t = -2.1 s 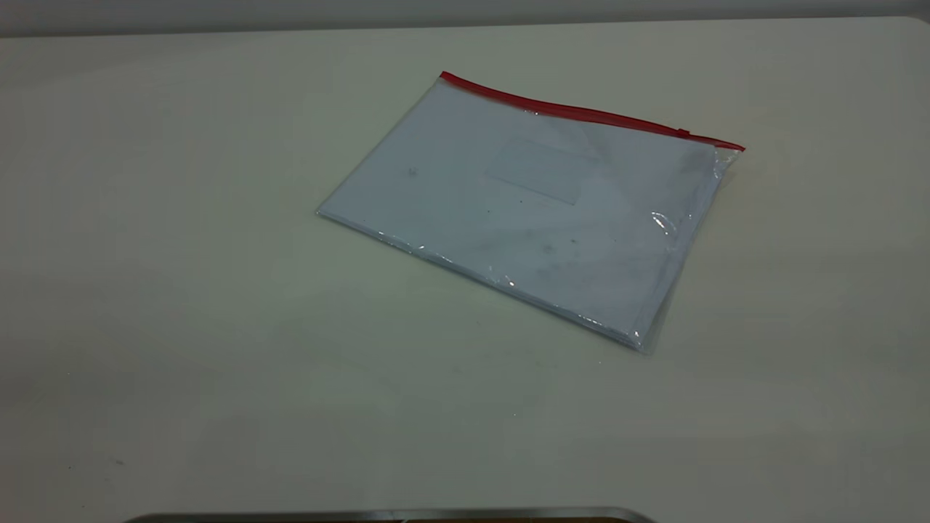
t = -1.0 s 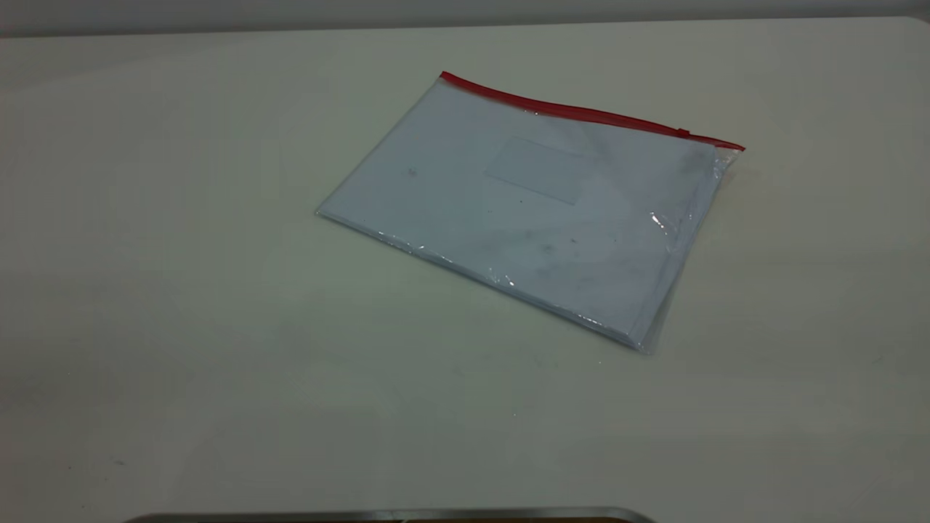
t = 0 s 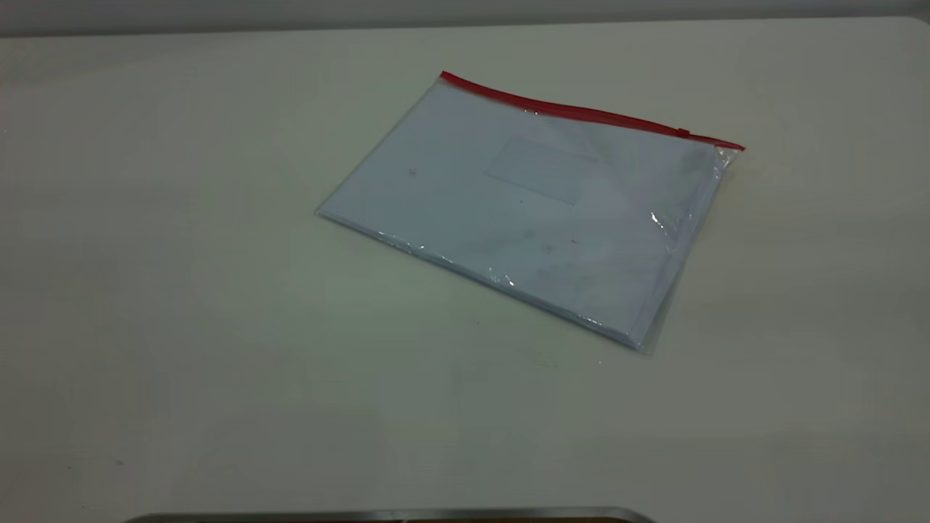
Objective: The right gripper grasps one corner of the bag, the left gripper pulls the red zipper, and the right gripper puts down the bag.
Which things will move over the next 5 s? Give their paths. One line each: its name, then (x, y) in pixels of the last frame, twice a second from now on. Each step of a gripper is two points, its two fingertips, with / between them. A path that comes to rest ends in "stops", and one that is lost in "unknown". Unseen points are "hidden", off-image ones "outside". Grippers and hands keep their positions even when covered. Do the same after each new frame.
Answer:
clear plastic bag with red zipper: (538, 202) (538, 202) (538, 202) (538, 202) (538, 202) (538, 202) (538, 202) (527, 198) (499, 201) (408, 310) (371, 309)
robot's left gripper: outside outside outside outside outside outside outside outside outside (252, 56)/(279, 83) (353, 54)/(362, 84)
robot's right gripper: outside outside (882, 37)/outside (706, 87)/(754, 104) (737, 104)/(776, 124) (717, 148)/(751, 162) (690, 160)/(723, 174) (650, 151)/(670, 157) (622, 132)/(623, 132) (511, 186)/(511, 185) (442, 158)/(442, 157)

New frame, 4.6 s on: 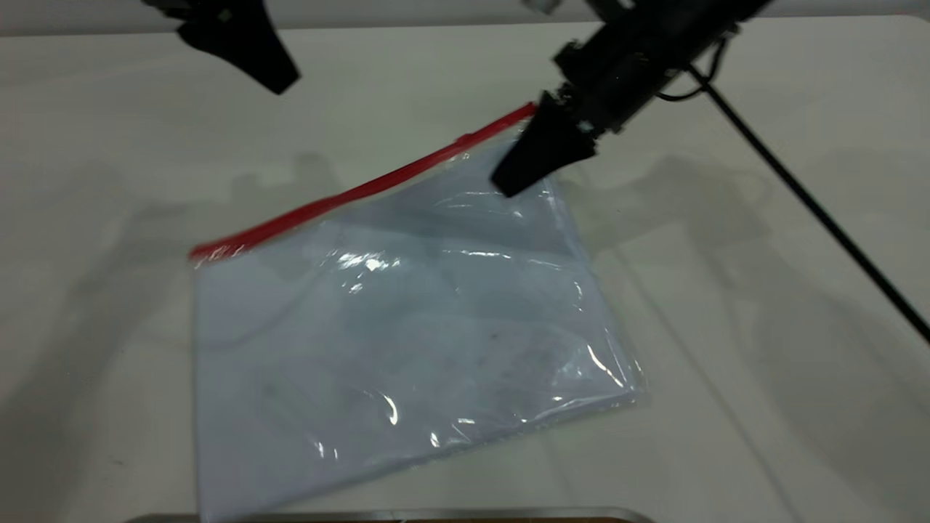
clear plastic bag with red zipper: (395, 325) (367, 307) (340, 288) (328, 280) (328, 280) (329, 280) (368, 258) (435, 220) (510, 190) (554, 187) (577, 224)
robot's left gripper: (270, 57)/(293, 85) (357, 54)/(365, 85) (368, 78)/(377, 112) (388, 71)/(398, 100) (395, 92)/(401, 109) (411, 88)/(412, 93) (412, 90)/(413, 92) (397, 98)/(398, 100) (367, 129)/(368, 131) (345, 146)/(345, 148) (357, 125)/(363, 150)
robot's right gripper: (499, 187)/(499, 186) (439, 155)/(439, 153) (422, 135)/(422, 133) (420, 134)/(420, 132) (421, 134)/(420, 132) (421, 134)/(420, 132) (432, 119)/(432, 118) (516, 74)/(517, 73) (613, 44)/(613, 44) (648, 40)/(649, 39) (659, 49)/(669, 44)

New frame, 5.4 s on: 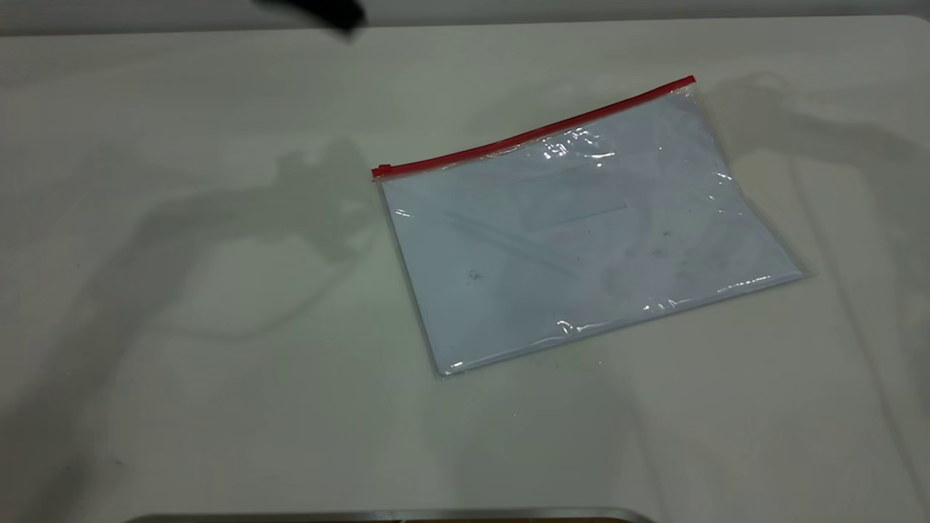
robot's left gripper: outside/(352, 3) outside outside outside outside outside outside outside outside outside outside

